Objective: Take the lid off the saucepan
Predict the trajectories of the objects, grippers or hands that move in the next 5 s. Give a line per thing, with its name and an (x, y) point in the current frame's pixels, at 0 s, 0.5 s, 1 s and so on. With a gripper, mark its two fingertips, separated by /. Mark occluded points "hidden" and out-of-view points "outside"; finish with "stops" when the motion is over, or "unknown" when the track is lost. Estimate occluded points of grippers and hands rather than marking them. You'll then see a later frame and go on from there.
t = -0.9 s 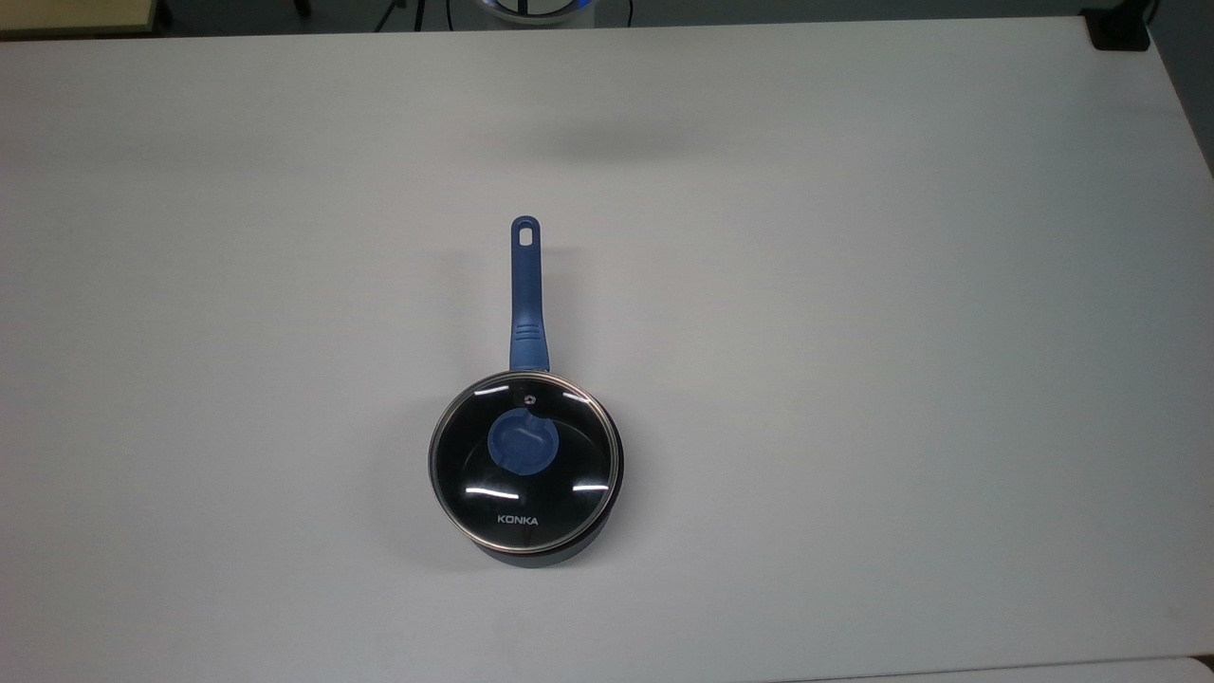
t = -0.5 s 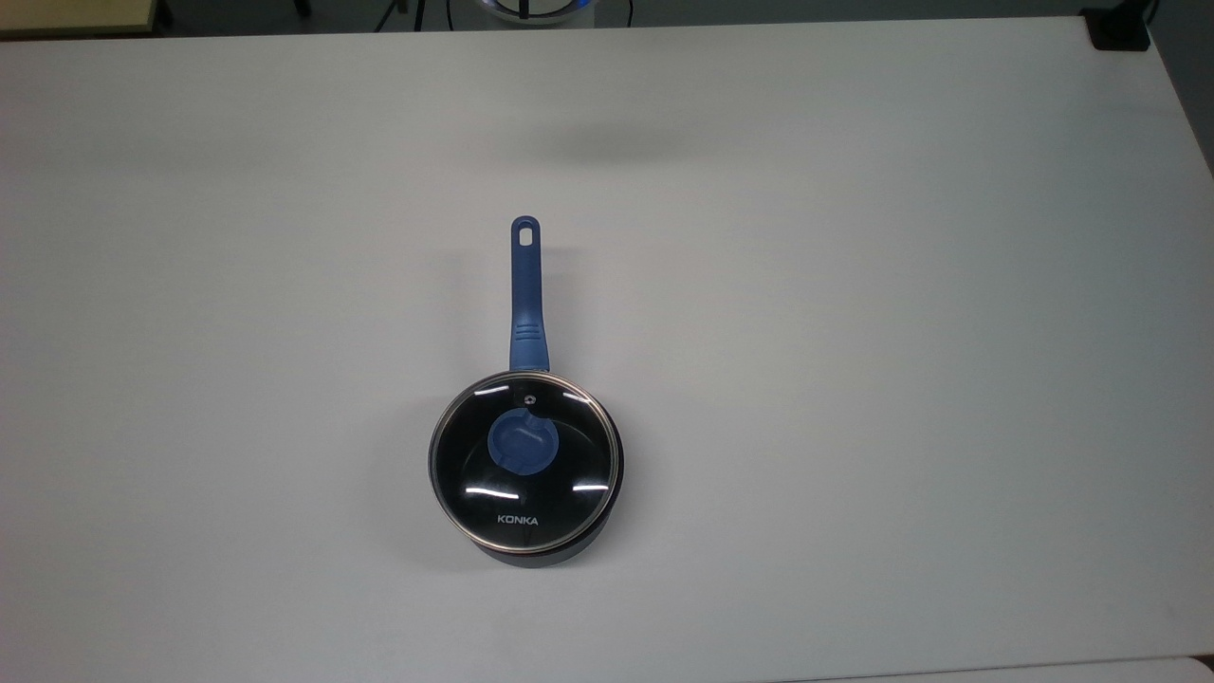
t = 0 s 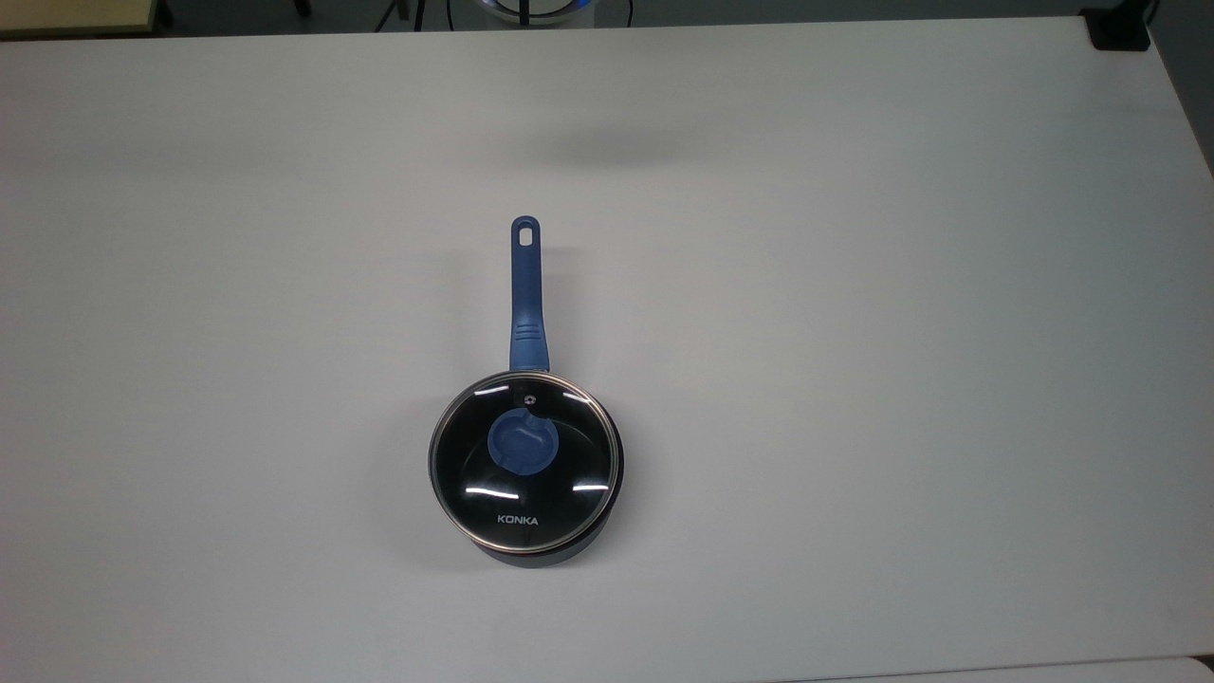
glass lid with blue knob: (524, 461) (524, 461) (524, 461) (524, 461) (524, 461) (523, 463) (520, 466) (467, 414) (357, 291) (297, 193) (353, 194)
black two-finger gripper: (402, 17)/(524, 27) (405, 142)/(524, 152) (415, 279)/(525, 303) (438, 376)/(535, 418) (467, 407)/(556, 454) (491, 422)/(563, 456) (497, 424)/(557, 452) (444, 371)/(505, 404) (333, 259)/(399, 284) (275, 174)/(339, 182) (334, 164)/(390, 166)

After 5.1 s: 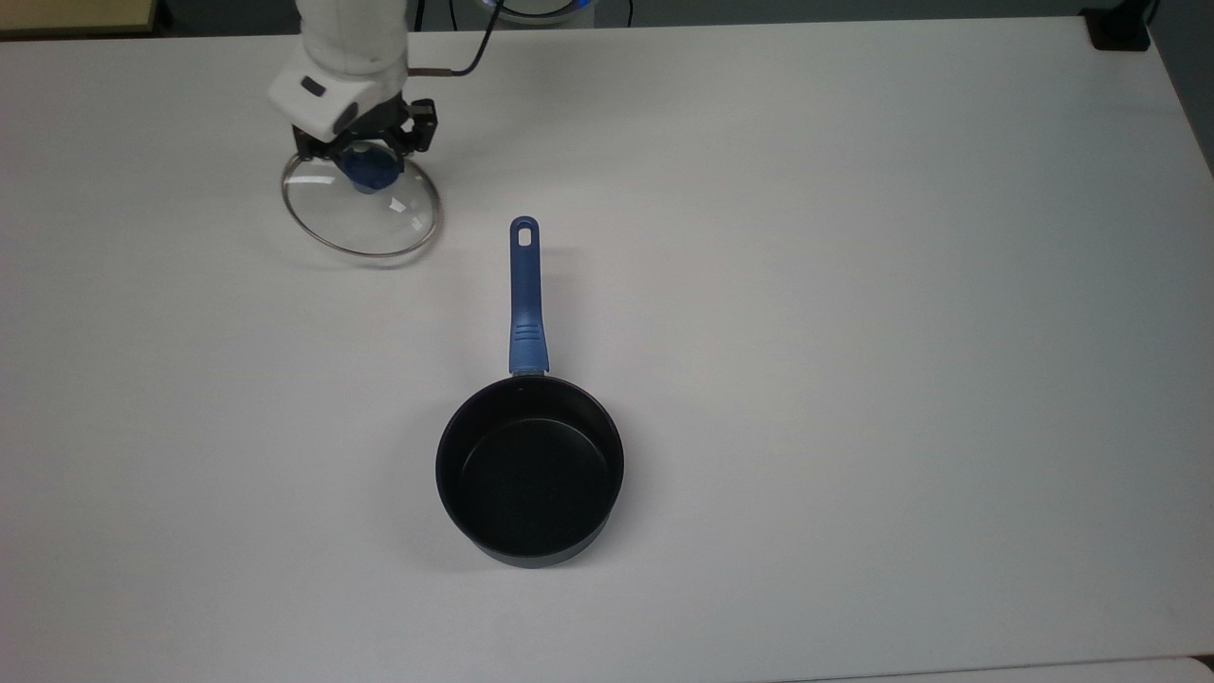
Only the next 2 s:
glass lid with blue knob: (362, 197) (417, 210) stops
black two-finger gripper: (343, 165)/(398, 167) (388, 176)/(436, 174) (365, 143)/(455, 139) (360, 63)/(473, 69) (393, 15)/(516, 25)

